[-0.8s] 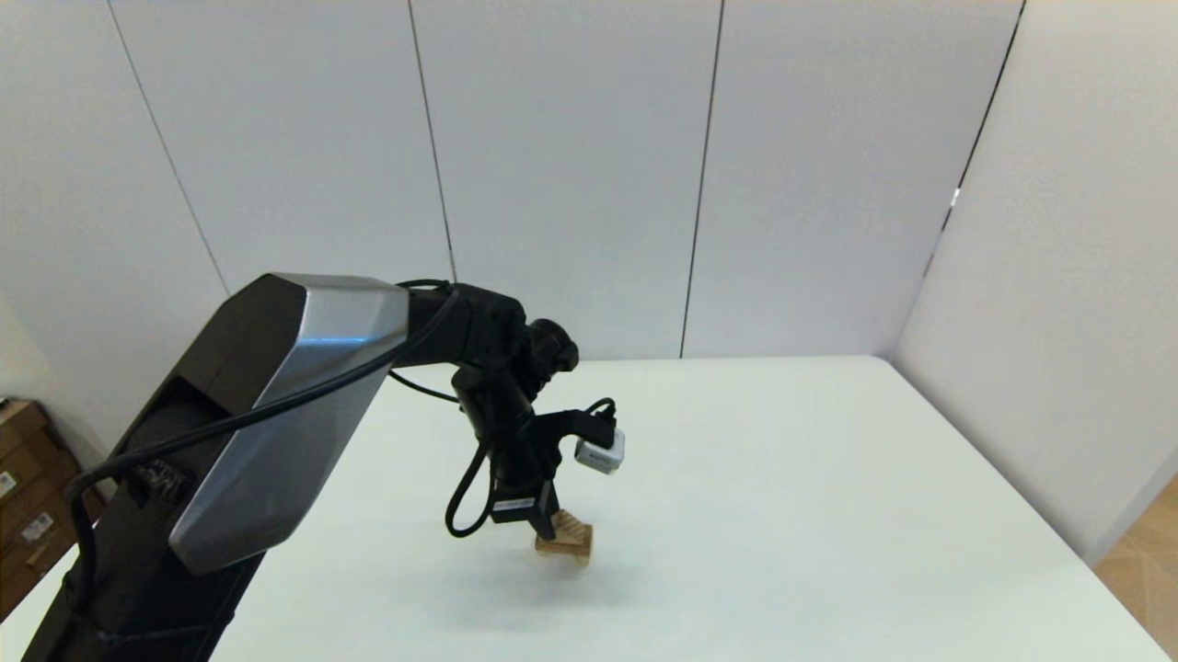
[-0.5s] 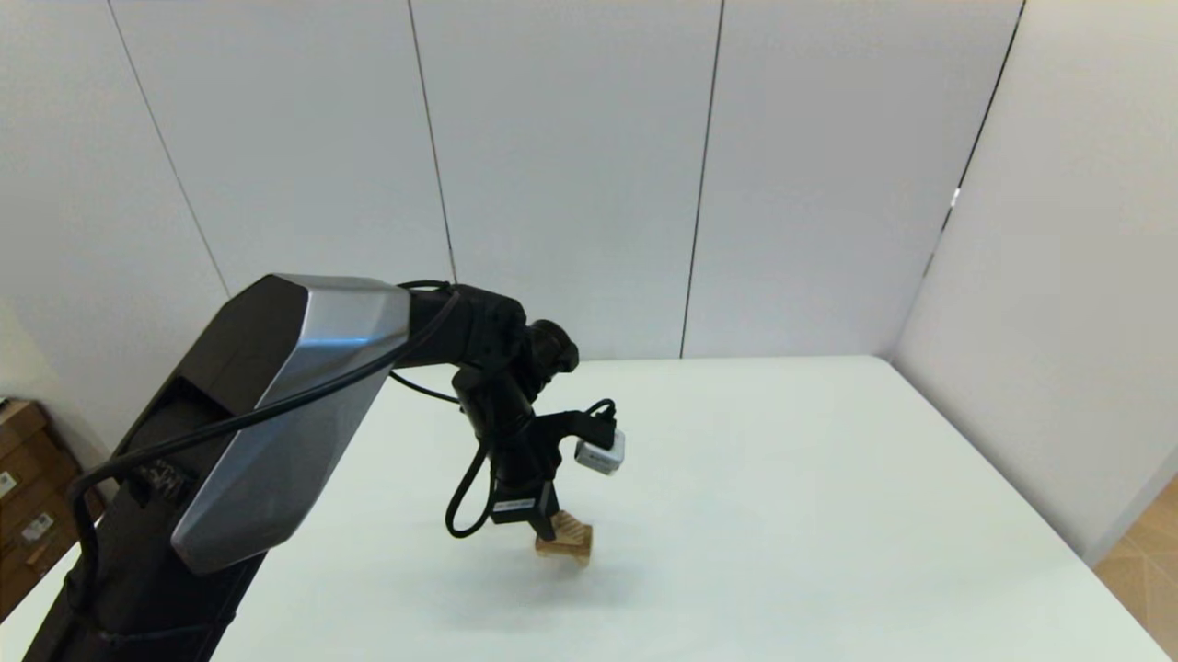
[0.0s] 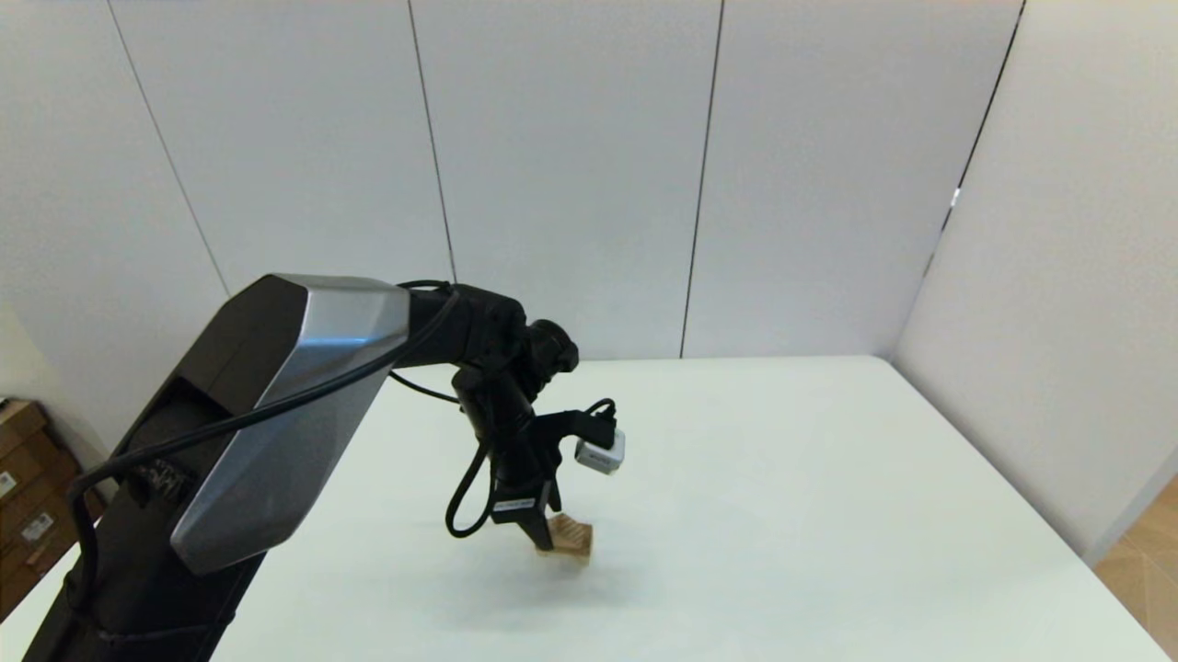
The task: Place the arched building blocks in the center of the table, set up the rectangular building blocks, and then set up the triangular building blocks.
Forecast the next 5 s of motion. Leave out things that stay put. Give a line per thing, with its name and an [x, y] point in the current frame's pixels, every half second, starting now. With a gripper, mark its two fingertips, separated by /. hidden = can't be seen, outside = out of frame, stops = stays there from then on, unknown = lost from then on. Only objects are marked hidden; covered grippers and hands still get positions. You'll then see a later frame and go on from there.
robot's left gripper: [553, 510]/[548, 544] [555, 478]/[549, 536] [457, 334]/[482, 389] [175, 216]/[265, 241] outside outside outside outside outside outside outside

